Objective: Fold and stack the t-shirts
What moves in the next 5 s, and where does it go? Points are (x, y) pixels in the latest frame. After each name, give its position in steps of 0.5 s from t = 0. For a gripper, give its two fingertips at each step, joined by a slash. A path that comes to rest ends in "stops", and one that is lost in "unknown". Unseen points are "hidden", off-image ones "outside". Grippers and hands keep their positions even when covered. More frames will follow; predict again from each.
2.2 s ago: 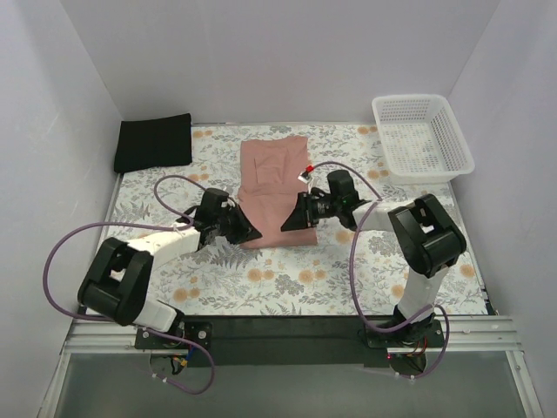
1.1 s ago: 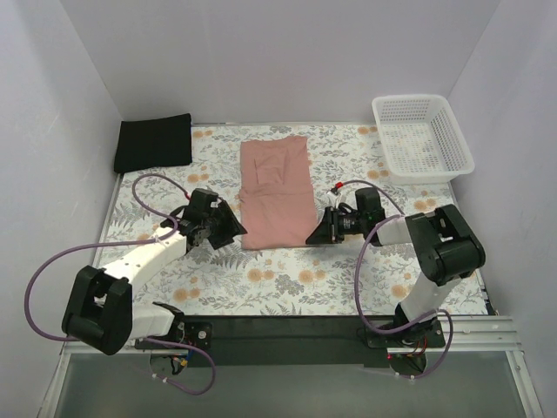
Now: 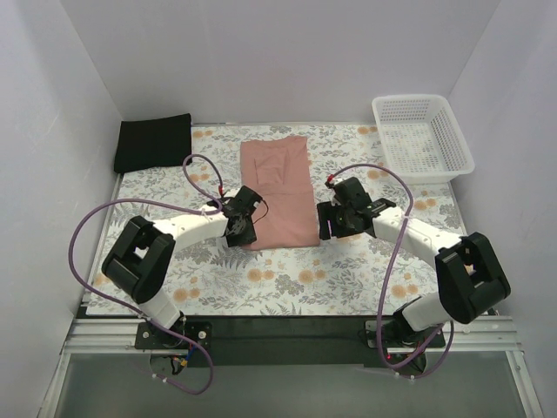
pink printed t-shirt: (278, 192) (277, 196) (275, 201) (272, 206) (284, 236) (290, 244) (286, 229) (285, 227) (285, 225) stops
robot's left gripper: (241, 244)/(250, 242) (248, 247)/(250, 246) (248, 255)/(250, 255) (247, 261)/(250, 260) (259, 315)/(262, 315) (257, 267)/(260, 266) (249, 229)/(251, 228) (244, 212)/(246, 211) (245, 215)/(247, 214) (240, 217)/(245, 214) (233, 208)/(254, 198)
robot's right gripper: (320, 236)/(339, 232) (310, 242)/(325, 238) (309, 243)/(323, 239) (312, 248)/(312, 248) (345, 300)/(345, 300) (327, 241)/(327, 241) (319, 208)/(319, 208) (314, 199)/(314, 199) (310, 193)/(310, 193) (305, 193)/(309, 192) (306, 188)/(315, 185)

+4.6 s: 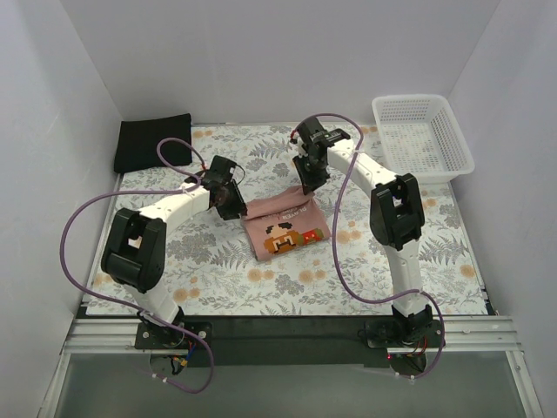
robot's left gripper: (239, 216)/(245, 213) (237, 210)/(255, 202) (255, 224)/(260, 223) (252, 188)/(264, 184) (242, 191)/(258, 184) (223, 203)/(248, 194) (233, 199)/(251, 196) (247, 199)/(249, 199) (250, 196)/(251, 196) (246, 199)/(255, 198) (231, 170)/(250, 164)
robot's right gripper: (305, 193)/(310, 191) (305, 190)/(314, 187) (290, 211)/(295, 209) (299, 182)/(305, 182) (285, 177)/(290, 177) (304, 175)/(314, 171) (300, 186)/(305, 182) (301, 182)/(301, 182) (304, 179)/(304, 179) (309, 184)/(310, 184) (313, 163)/(318, 161)

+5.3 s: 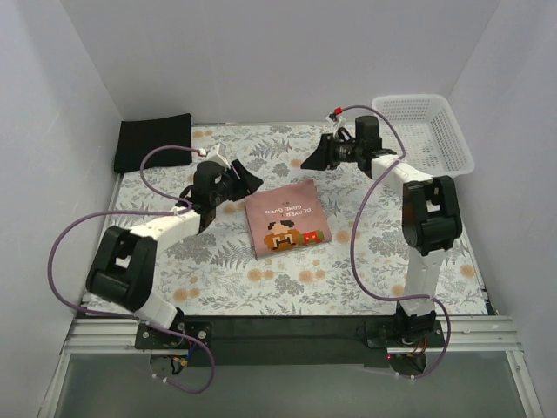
robot's left gripper: (252, 184)/(261, 180) (245, 199)/(250, 194) (242, 184)/(254, 174) (256, 247)/(259, 245) (248, 223)/(251, 218) (259, 219)/(261, 216) (252, 215)/(258, 207) (203, 193)/(227, 176) (184, 225)/(211, 209) (173, 232)/(200, 214) (188, 234)/(212, 216)
robot's right gripper: (301, 166)/(305, 165) (294, 187)/(297, 188) (304, 178)/(308, 179) (309, 228)/(312, 230) (310, 209)/(313, 211) (301, 194)/(304, 197) (311, 192)/(313, 194) (292, 198)/(307, 193) (256, 248)/(270, 225) (256, 259)/(261, 244) (261, 244)/(261, 244)

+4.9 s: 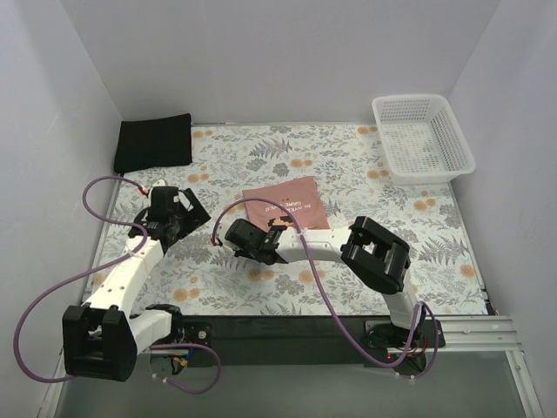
pink printed t-shirt: (285, 215) (285, 213) (285, 212) (284, 213) (275, 194) (233, 160) (209, 142) (176, 138) (161, 139) (157, 141) (154, 143)
robot's left gripper: (182, 233)/(207, 215) (211, 239)/(230, 218) (251, 238)/(266, 216) (258, 232)/(260, 230) (245, 203)/(247, 202) (198, 155)/(201, 155) (180, 134)/(183, 134) (142, 134)/(144, 134) (127, 143)/(129, 142) (121, 150)/(124, 149) (119, 153)/(134, 141)
robot's right gripper: (261, 246)/(261, 244) (260, 236)/(260, 236) (262, 240)/(262, 240) (258, 236)/(258, 236) (258, 243)/(269, 227) (283, 255)/(298, 237) (292, 271)/(309, 253) (294, 269)/(311, 251) stops

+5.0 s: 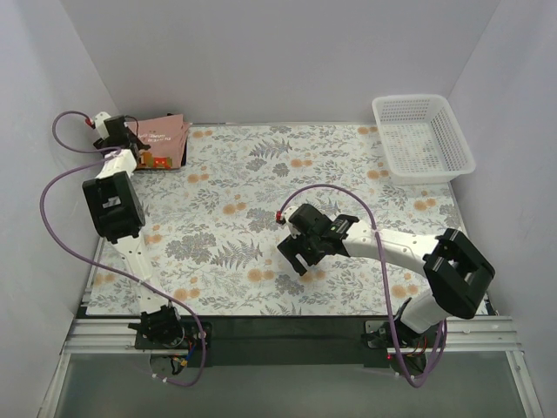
robot's left gripper: (118, 157)/(132, 145) (168, 122)/(188, 119) (174, 143)/(191, 145) (174, 141)/(186, 143) (179, 143)/(185, 144) (182, 139)/(183, 139) (180, 140)/(194, 140) (193, 118)/(217, 109) (123, 198)/(149, 184) (124, 234)/(150, 214) (123, 231)/(148, 212)
robot's right gripper: (296, 269)/(314, 251) (298, 266)/(317, 249) (299, 270)/(317, 252) (299, 273)/(317, 255) (300, 273)/(317, 255) (300, 273)/(317, 256) (301, 271)/(319, 253) (328, 229)/(356, 217) (381, 214)/(416, 213) (388, 221)/(423, 221) (387, 220)/(422, 220)

